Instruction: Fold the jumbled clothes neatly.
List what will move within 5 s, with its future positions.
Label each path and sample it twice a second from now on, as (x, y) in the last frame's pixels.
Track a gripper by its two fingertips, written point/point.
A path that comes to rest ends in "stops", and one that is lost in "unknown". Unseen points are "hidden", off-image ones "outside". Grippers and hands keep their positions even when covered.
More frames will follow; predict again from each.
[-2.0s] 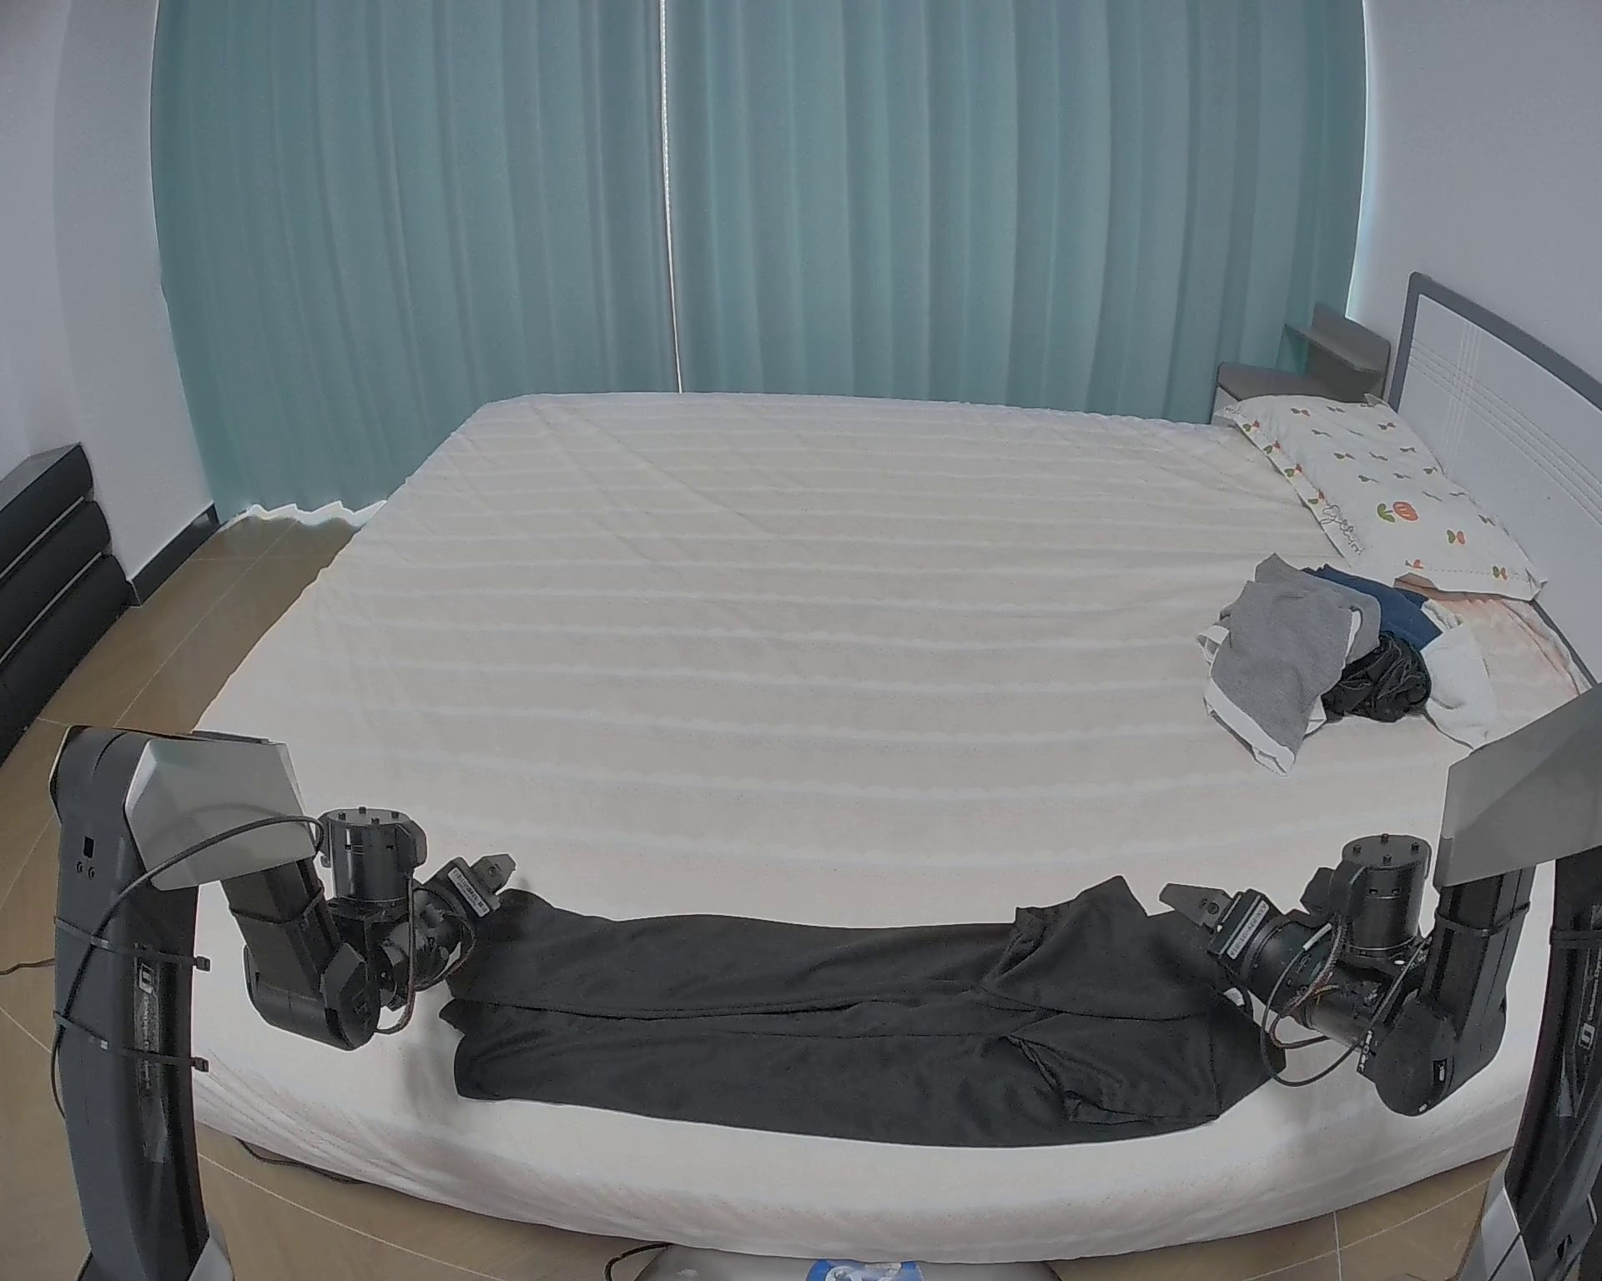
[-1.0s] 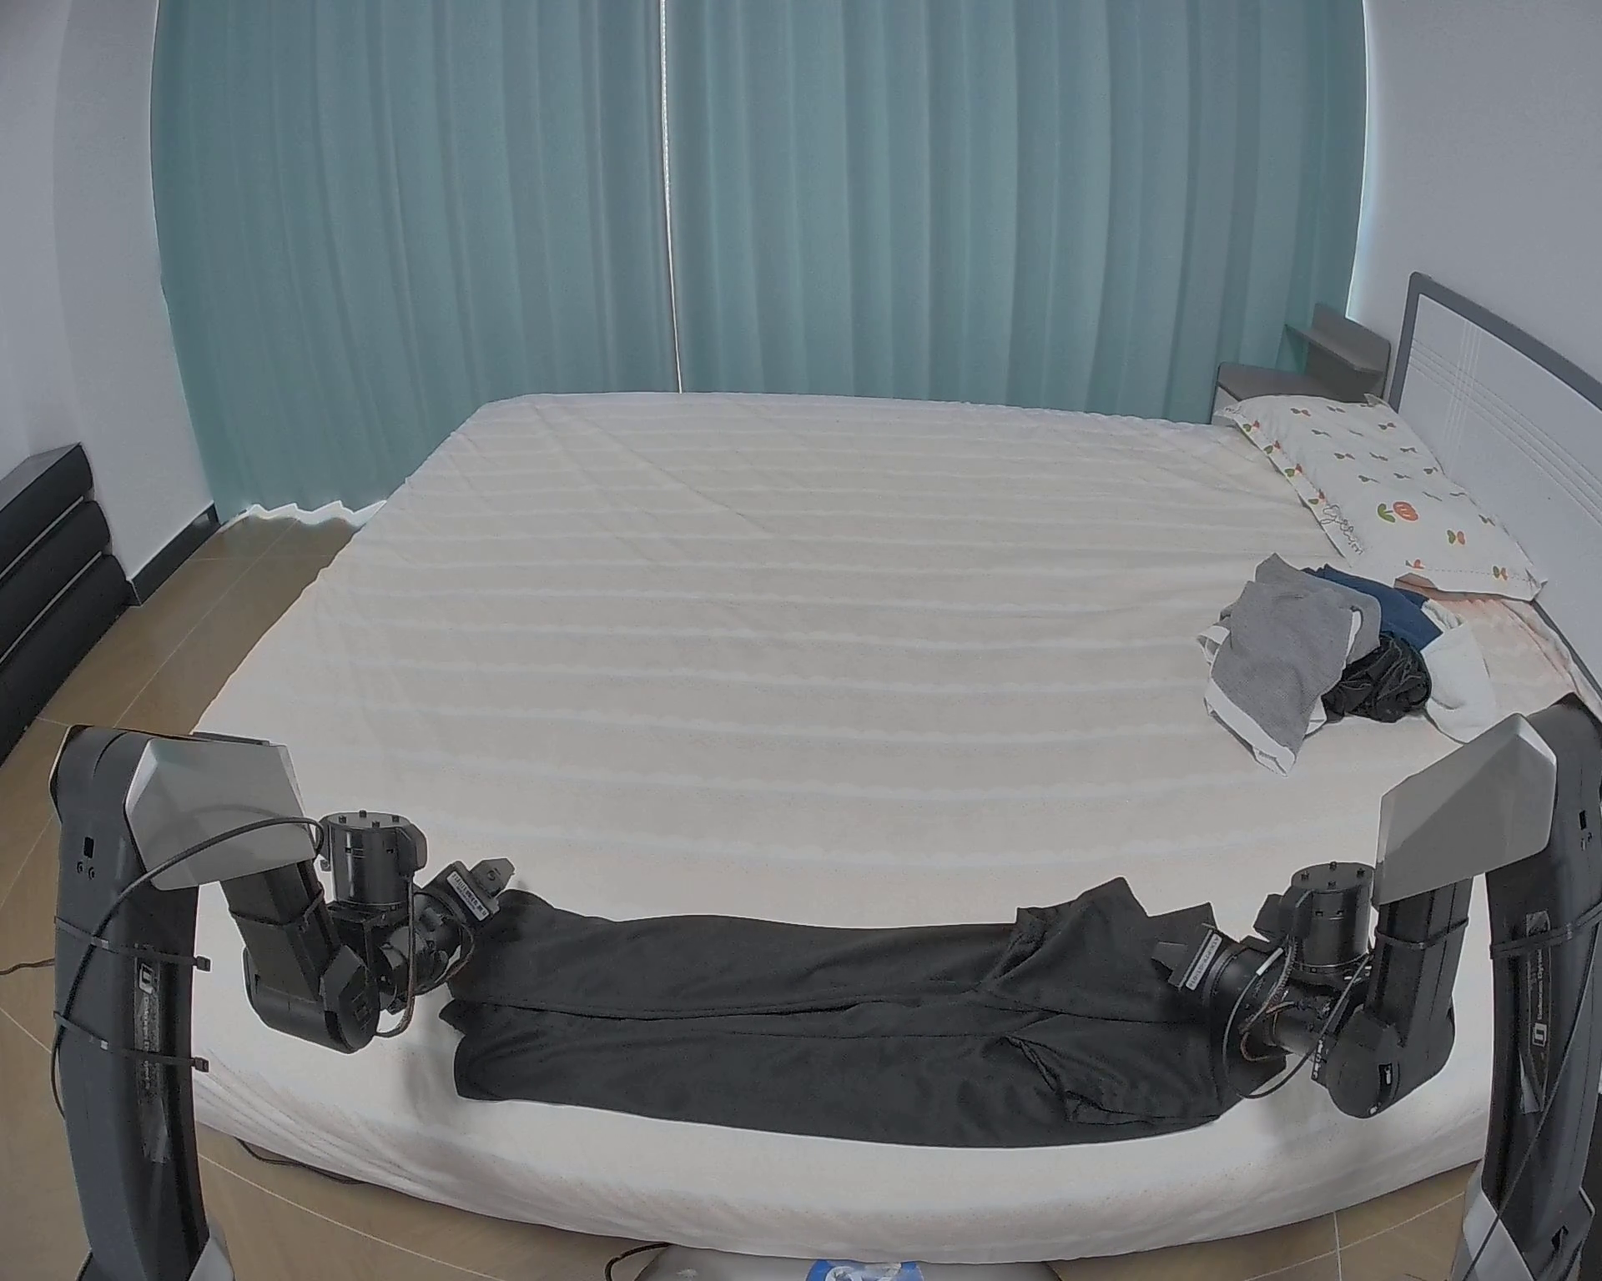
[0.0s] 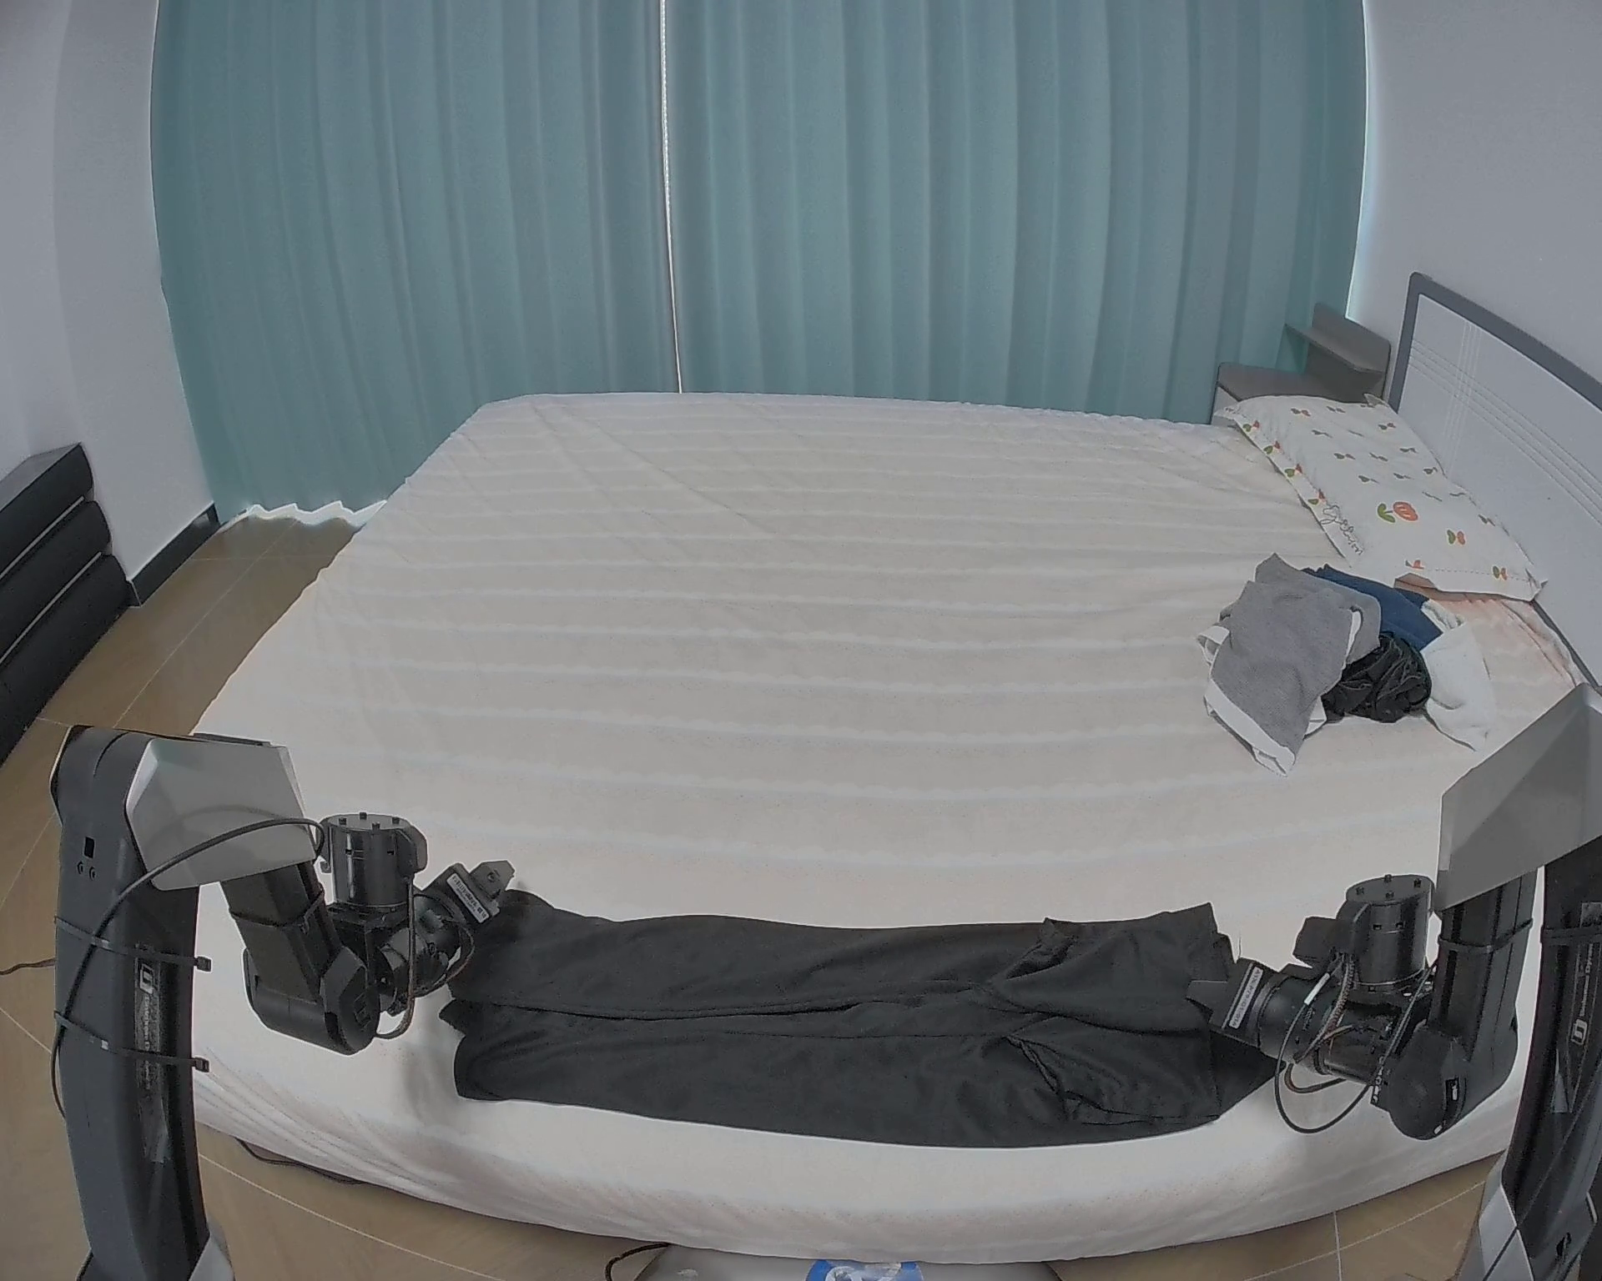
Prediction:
black trousers: (876, 1026) (876, 1026) (876, 1026) (876, 1022) (872, 998) (866, 966) stops
robot's left gripper: (436, 928)/(504, 870) (436, 928)/(504, 870) (434, 929)/(503, 870) (415, 936)/(483, 874) (427, 963)/(500, 907) (434, 1032)/(523, 1014) (460, 1032)/(548, 1014) (470, 1007)/(474, 1006) (453, 996)/(457, 995) stops
robot's right gripper: (1195, 982)/(1199, 984) (1160, 947)/(1229, 986) (1130, 974)/(1204, 1014) (1128, 979)/(1204, 1019) (1126, 979)/(1201, 1019) (1124, 984)/(1199, 1023) (1120, 987)/(1196, 1026) (1124, 990)/(1200, 1029) (1158, 976)/(1233, 1014) (1195, 952)/(1267, 994) (1232, 989)/(1246, 995)

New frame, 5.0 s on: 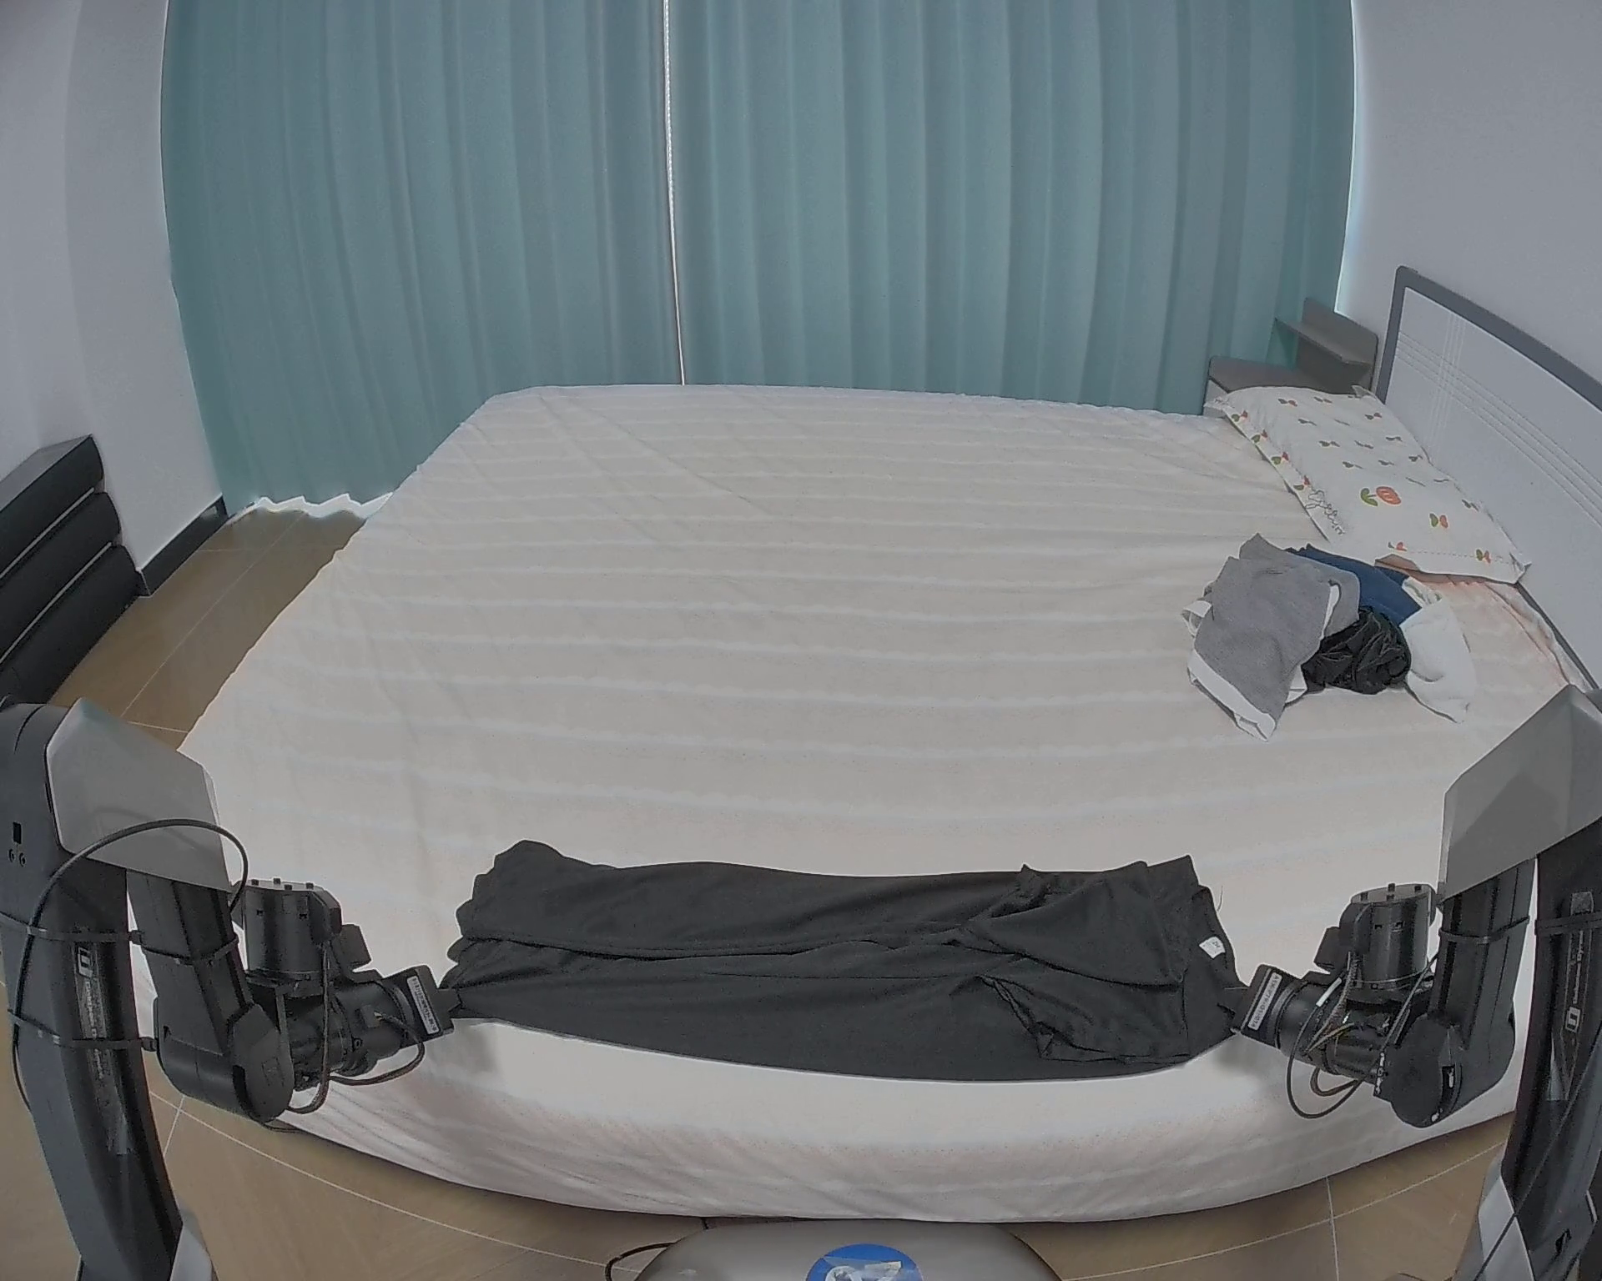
black trousers: (859, 966) (861, 966) (861, 966) (864, 973) (867, 997) (869, 1006) (869, 1006) (871, 1002) (881, 984) (881, 976) (865, 979)
robot's left gripper: (448, 996)/(452, 995) (449, 998)/(453, 996) (406, 996)/(487, 965) (406, 953)/(476, 903) (428, 952)/(505, 916) (459, 961)/(544, 933) (500, 958)/(506, 956) (492, 962)/(499, 960) (483, 951)/(490, 949) (491, 935)/(497, 932) (513, 918)/(520, 915)
robot's right gripper: (1232, 989)/(1246, 995) (1248, 1009)/(1253, 1010) (1225, 950)/(1295, 988) (1239, 881)/(1294, 938) (1230, 886)/(1286, 942) (1218, 897)/(1276, 951) stops

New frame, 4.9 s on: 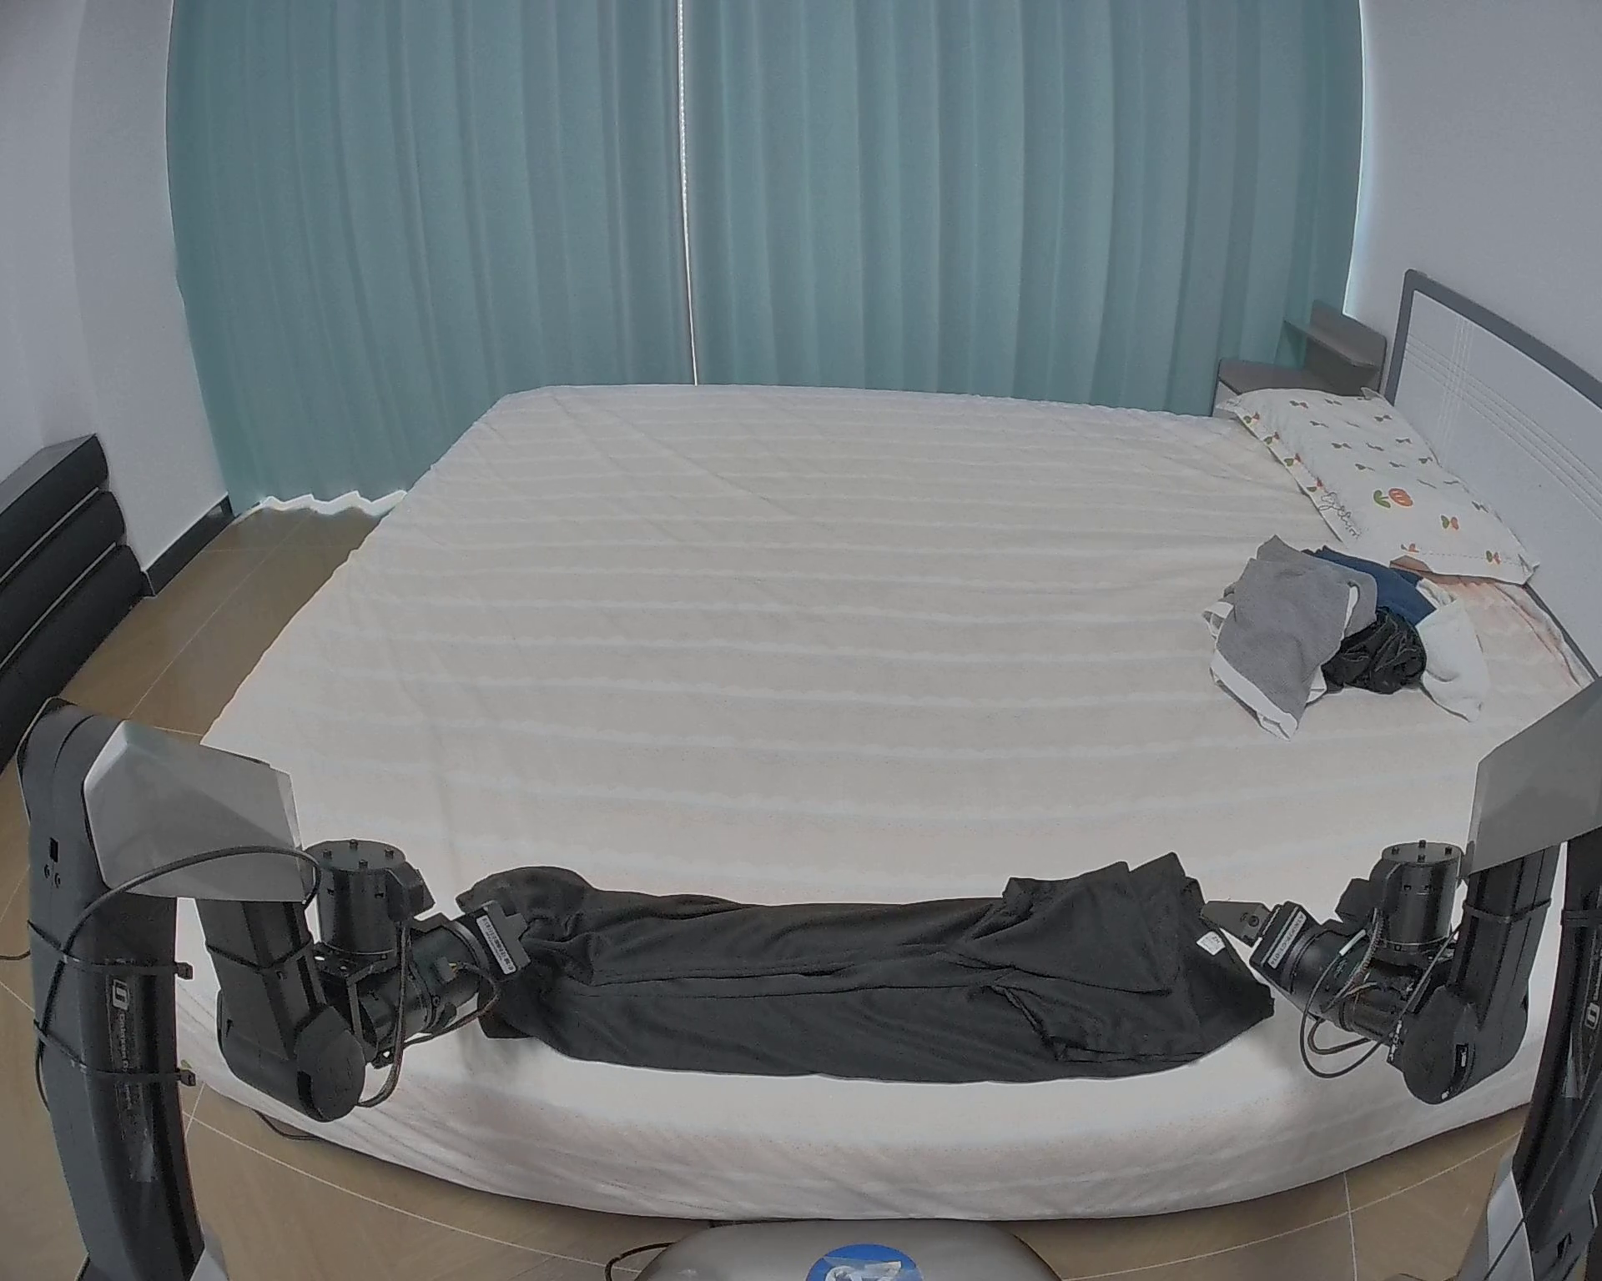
black trousers: (879, 978) (808, 981) (738, 983) (668, 986) (635, 995) (601, 1003) (601, 991) (606, 963) (633, 964) (724, 966) (842, 966)
robot's left gripper: (514, 922)/(520, 919) (534, 909)/(541, 906) (606, 909)/(614, 907) (660, 899)/(669, 897) (708, 895)/(717, 892) (653, 920)/(760, 875) (538, 941)/(610, 863) (476, 932)/(533, 846) (456, 928)/(501, 838) (440, 911)/(482, 820) (449, 917)/(492, 827)
robot's right gripper: (1216, 902)/(1273, 956) (1216, 901)/(1274, 955) (1216, 901)/(1274, 955) (1215, 902)/(1272, 956) (1212, 904)/(1270, 957) (1210, 909)/(1269, 962) (1204, 914)/(1263, 966) (1191, 925)/(1253, 974) (1180, 937)/(1242, 985) (1164, 937)/(1228, 983) (1137, 927)/(1204, 970)

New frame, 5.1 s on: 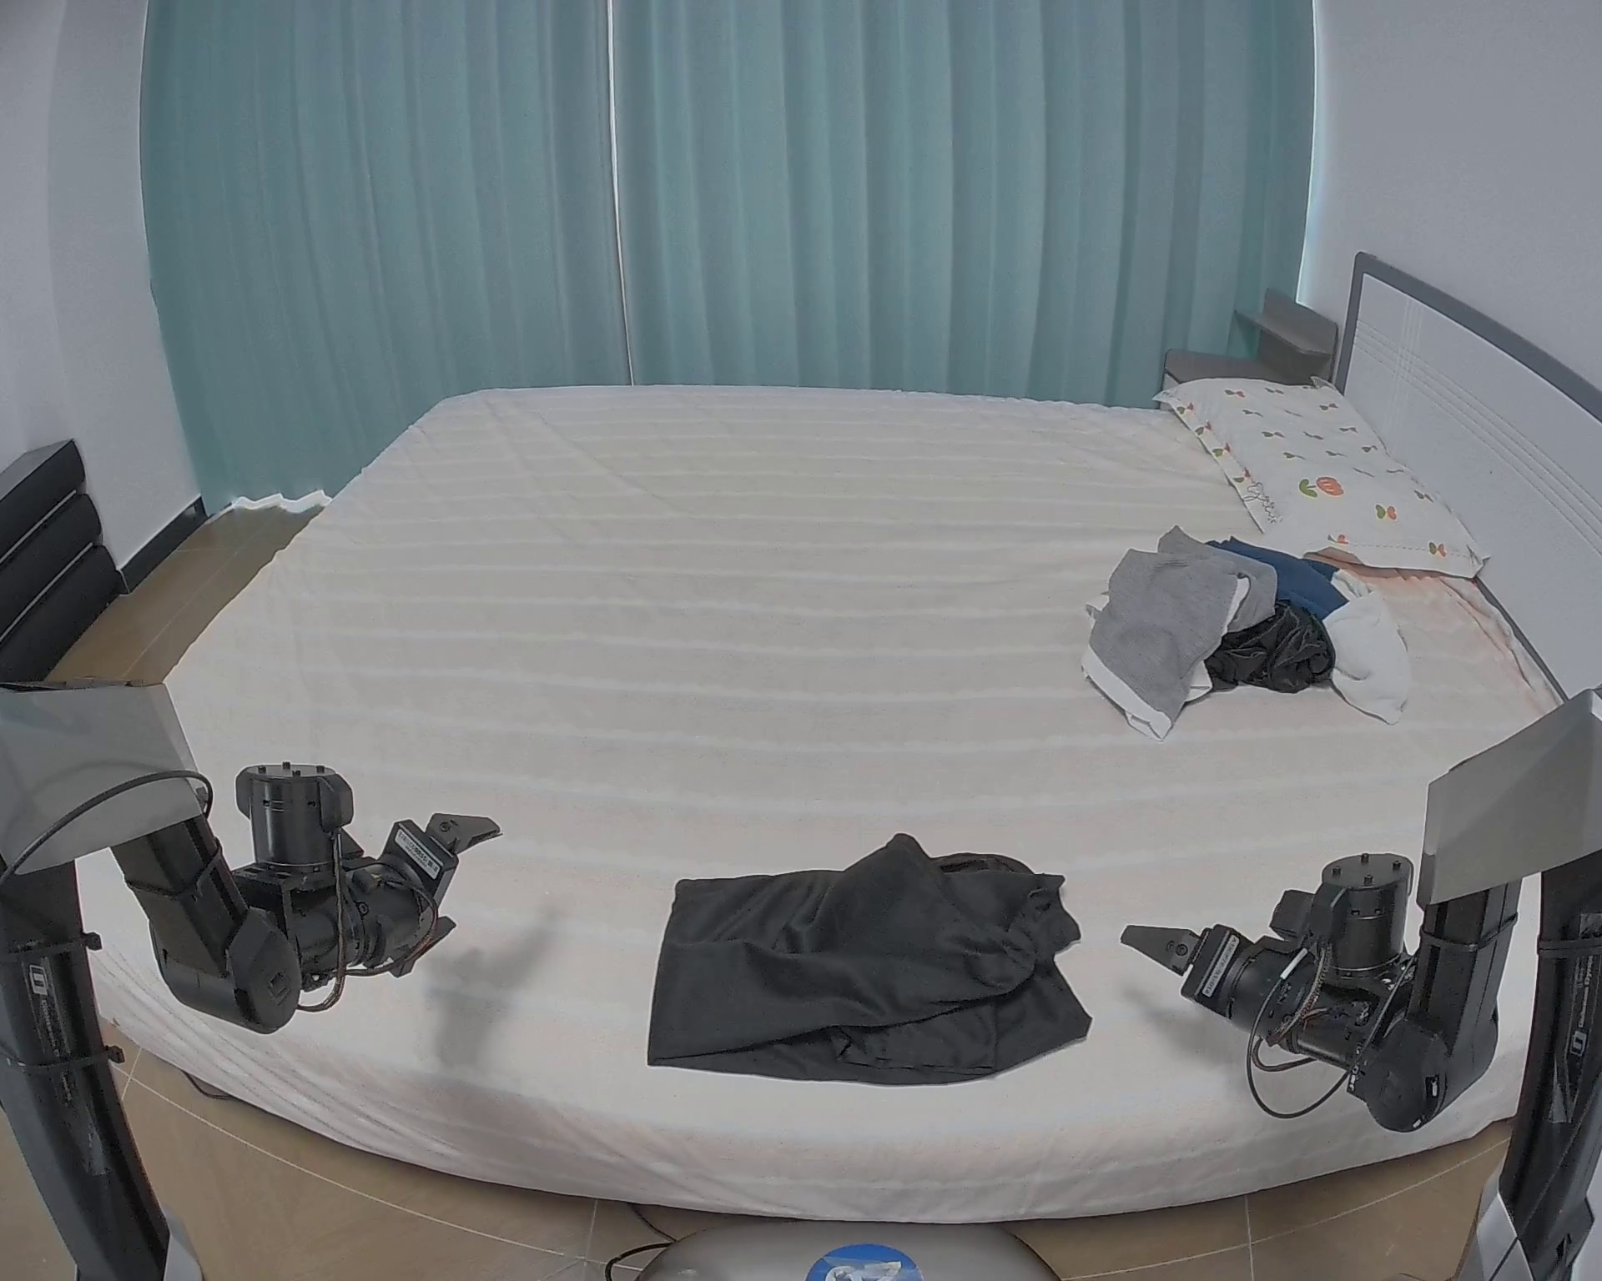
black trousers: (866, 966) (949, 971) (954, 978) (954, 978) (955, 984) (956, 986) (957, 1001) (959, 1026) stops
robot's left gripper: (452, 918)/(495, 828) (464, 926)/(509, 838) (471, 936)/(519, 848) stops
robot's right gripper: (1130, 925)/(1198, 967) (1103, 903)/(1172, 942) (1054, 903)/(1130, 925) (1096, 954)/(1100, 954) (1117, 1013)/(1121, 1013) (1089, 1049)/(1166, 1036) (1076, 922)/(1141, 953) (1041, 896)/(1107, 929) (1016, 880)/(1073, 921) (1017, 895)/(1064, 927) (1097, 895)/(1101, 898)

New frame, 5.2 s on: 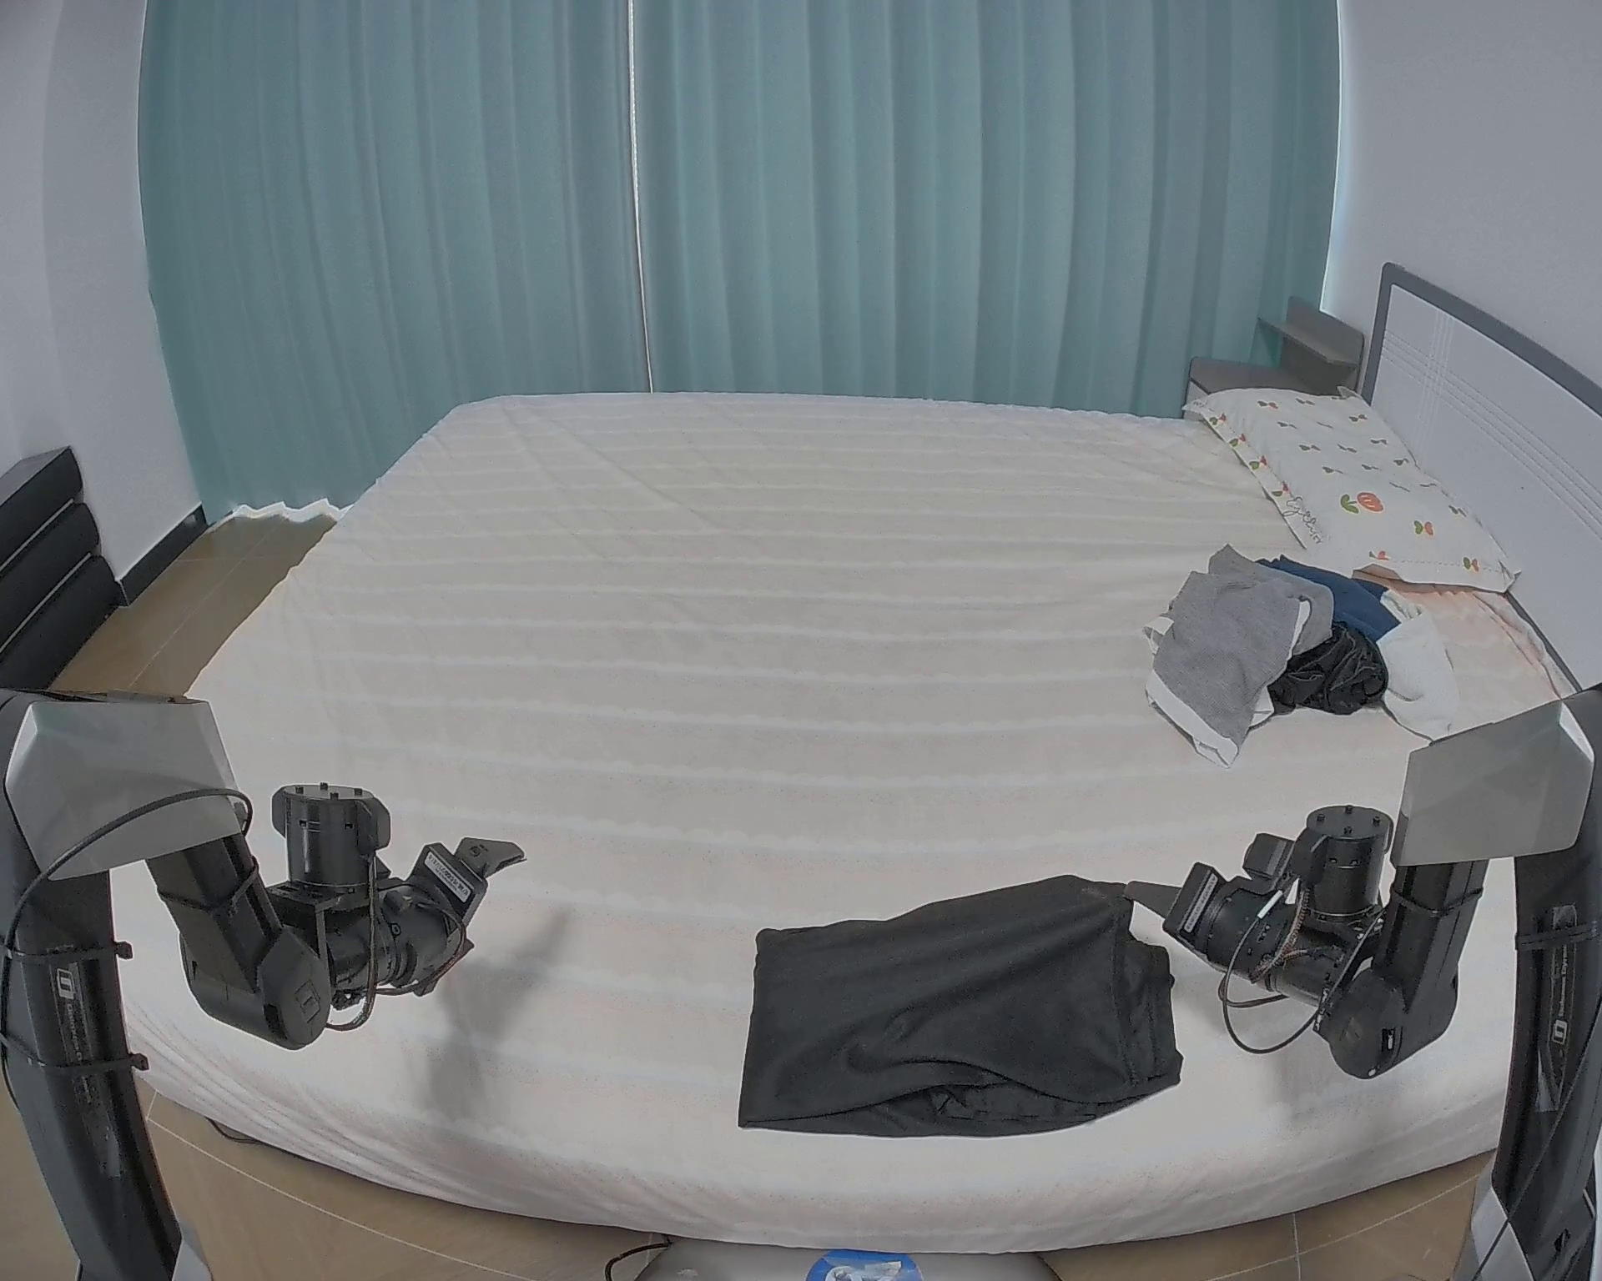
robot's right gripper: (1132, 881)/(1135, 883) (1158, 880)/(1161, 882) (1172, 892)/(1175, 895) (1139, 902)/(1191, 925) (1105, 1002)/(1158, 1001) (1095, 1048)/(1152, 1040) (1122, 1060)/(1132, 1057) (1157, 1053)/(1160, 1051) (1186, 1061)/(1189, 1059) (1191, 1088)/(1194, 1085) (1165, 1095)/(1219, 1056)

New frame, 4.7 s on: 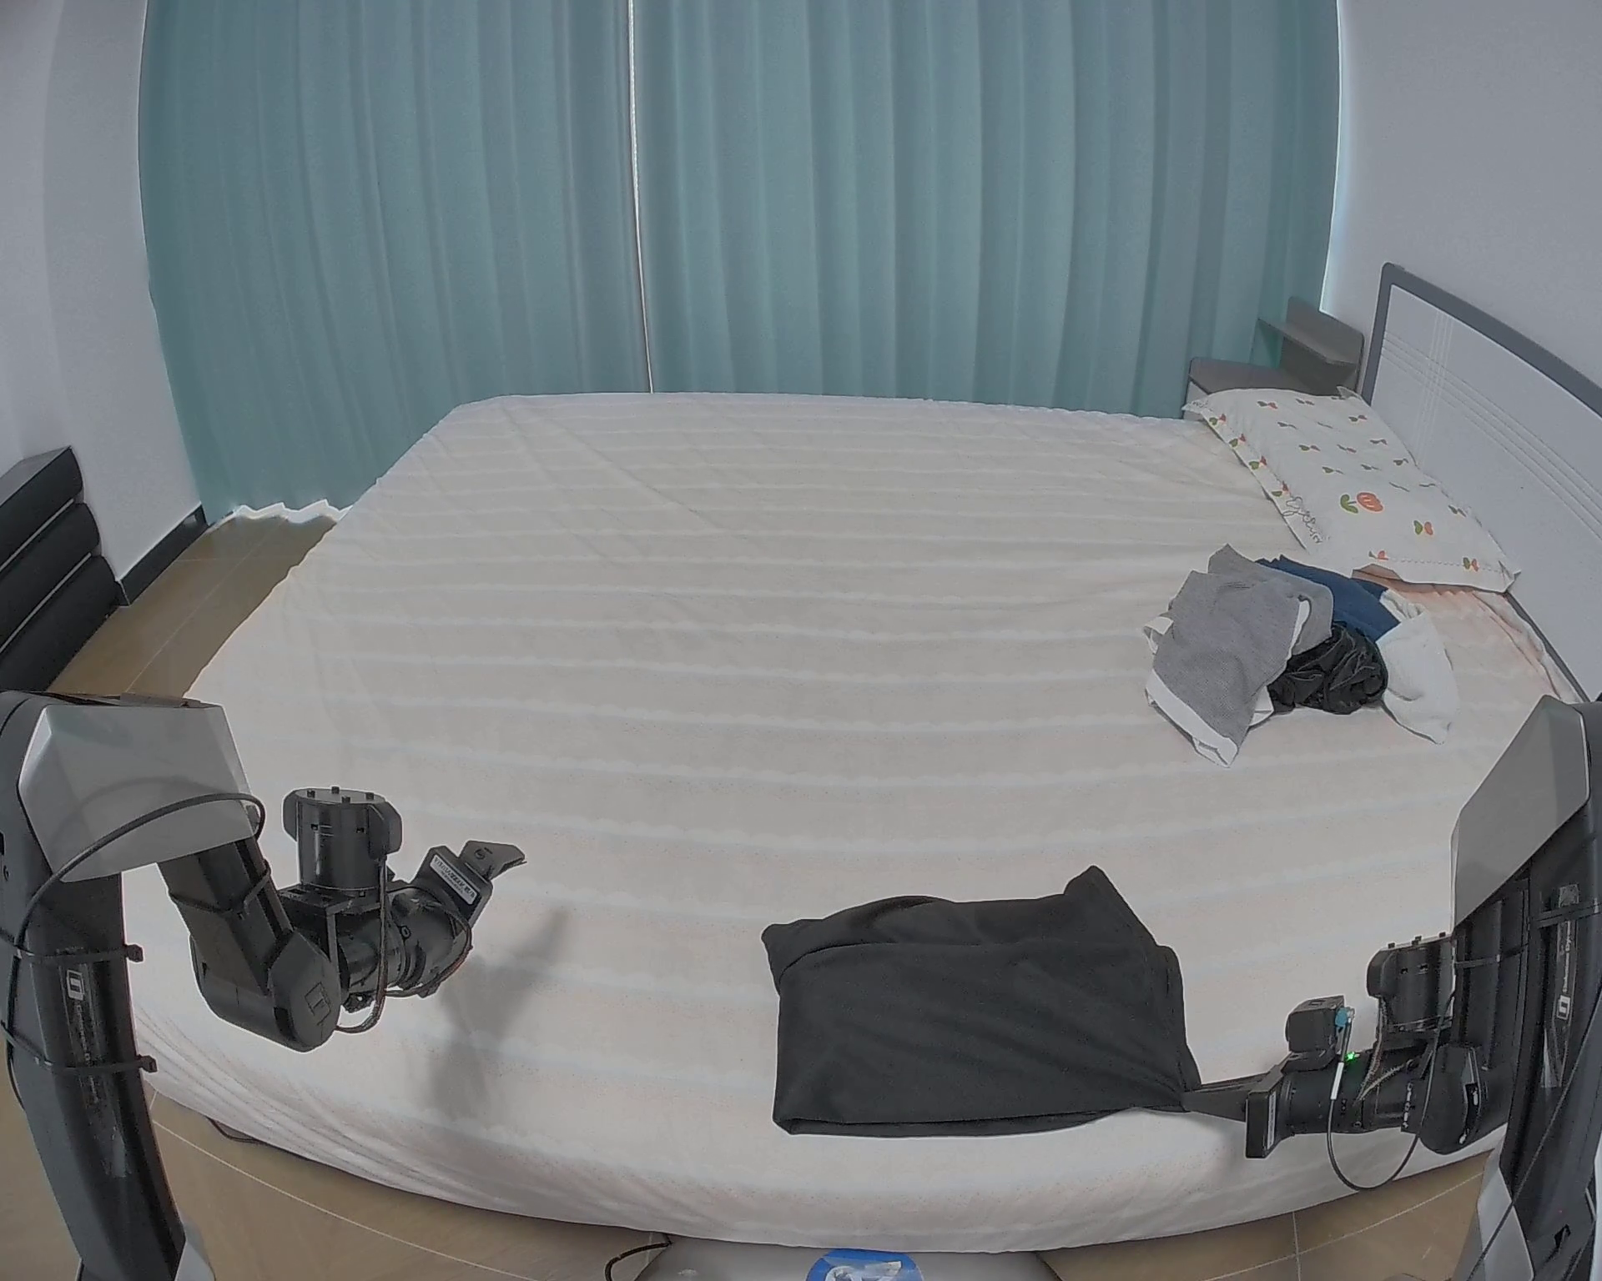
robot's right gripper: (1189, 1094)/(1193, 1091) (1166, 1049)/(1226, 1018) (1124, 869)/(1177, 895) (1067, 849)/(1119, 889) (1086, 869)/(1095, 876) (1123, 873)/(1125, 876) (1148, 870)/(1150, 873) (1157, 874)/(1160, 877) (1164, 878)/(1167, 880) (1155, 852)/(1158, 854) (1131, 849)/(1185, 888)

